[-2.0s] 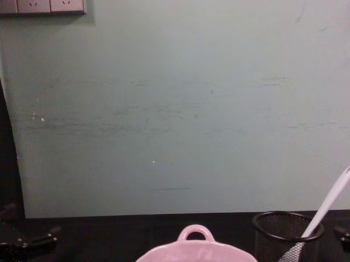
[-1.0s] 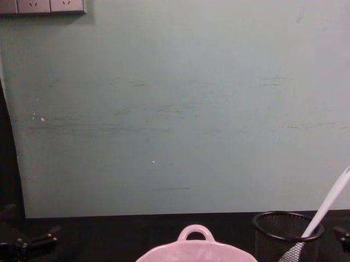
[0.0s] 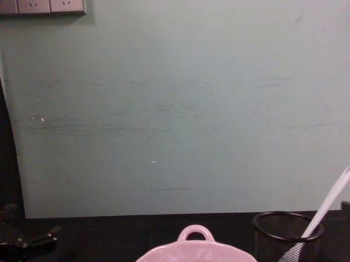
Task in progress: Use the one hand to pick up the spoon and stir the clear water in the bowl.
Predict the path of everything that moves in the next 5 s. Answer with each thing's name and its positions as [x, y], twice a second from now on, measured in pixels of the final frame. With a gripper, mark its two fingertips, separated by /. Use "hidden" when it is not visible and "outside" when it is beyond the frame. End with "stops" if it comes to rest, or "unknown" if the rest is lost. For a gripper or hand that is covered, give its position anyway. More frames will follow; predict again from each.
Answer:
white silicone spatula spoon: [313, 228] [313, 228] [313, 228] [312, 227] [311, 226] [306, 213] [297, 183] [284, 135] [235, 111] [216, 173] [214, 214]
robot's right gripper: [345, 209]/outside [324, 178]/outside [309, 176]/outside [315, 177]/[346, 189] [326, 181]/[338, 186] [331, 183]/[336, 185] [314, 138]/[320, 138] [294, 82]/[300, 81] [246, 44]/[251, 44] [209, 125]/[213, 122] [218, 164]/[222, 161]

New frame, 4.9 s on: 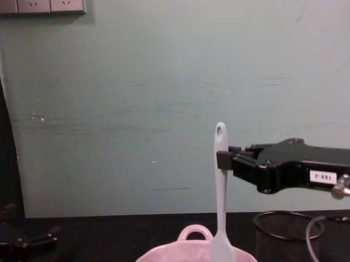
white silicone spatula spoon: [222, 207] [181, 240] [175, 219] [204, 222] [192, 238] [167, 228] [203, 220] [188, 238] [171, 230] [197, 219] [204, 226]
robot's right gripper: [221, 160]/[225, 157] [182, 185]/[187, 182] [176, 174]/[182, 171] [210, 175]/[215, 172] [186, 187]/[191, 184] [166, 182]/[172, 179] [205, 173]/[210, 171] [199, 188]/[205, 186] [166, 185]/[172, 182] [204, 173]/[209, 171] [210, 180]/[216, 178]

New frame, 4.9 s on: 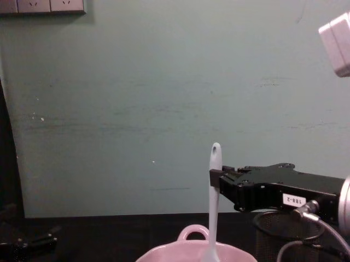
white silicone spatula spoon: [212, 223] [169, 237] [185, 221] [201, 222] [187, 231] [187, 226] [211, 212] [202, 218] [171, 235] [177, 222] [212, 217]
robot's right gripper: [214, 176]/[220, 174] [174, 189]/[181, 187] [181, 175]/[187, 173] [207, 177]/[213, 174] [194, 180]/[200, 178] [167, 180]/[173, 177] [204, 164]/[210, 162] [229, 174]/[235, 172] [179, 186]/[186, 184] [172, 178]/[179, 176] [212, 172]/[218, 170]

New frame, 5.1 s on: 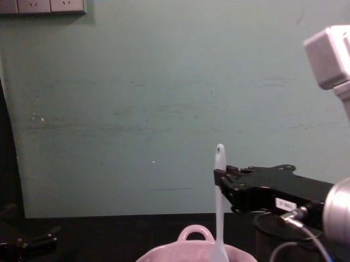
white silicone spatula spoon: [220, 217] [190, 238] [178, 225] [198, 219] [198, 232] [191, 231] [199, 215] [216, 208] [207, 220] [169, 227] [180, 221]
robot's right gripper: [219, 175]/[225, 172] [197, 185]/[203, 182] [165, 188]/[171, 185] [200, 176]/[206, 173] [209, 183]/[215, 180] [162, 185]/[168, 182] [174, 173]/[180, 170] [220, 165]/[226, 163] [209, 170]/[216, 168] [156, 183]/[163, 181] [180, 175]/[186, 173]

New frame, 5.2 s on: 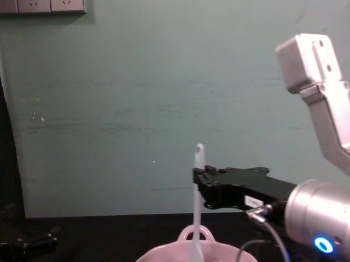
white silicone spatula spoon: [197, 216] [208, 229] [176, 234] [192, 225] [217, 213] [237, 188] [270, 166] [312, 151] [317, 183] [315, 209] [314, 218]
robot's right gripper: [198, 173]/[204, 171] [213, 181]/[219, 179] [175, 189]/[181, 187] [194, 179]/[200, 177] [228, 175]/[234, 173] [249, 144]/[256, 143] [284, 104]/[290, 105] [346, 94]/outside [346, 138]/outside [341, 164]/[347, 166] [339, 178]/[345, 180]

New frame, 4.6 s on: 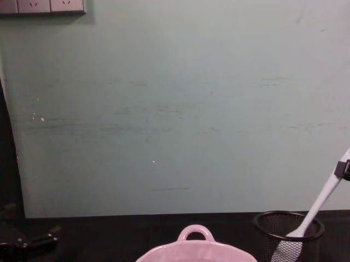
white silicone spatula spoon: [314, 214] [314, 219] [314, 223] [313, 227] [314, 229] stops
robot's right gripper: [341, 168]/[347, 170] [340, 179]/[346, 182] [340, 185]/[346, 188] [340, 186]/[345, 189] [340, 186]/[346, 189] [327, 180]/outside [319, 179]/outside [342, 184]/outside outside outside outside

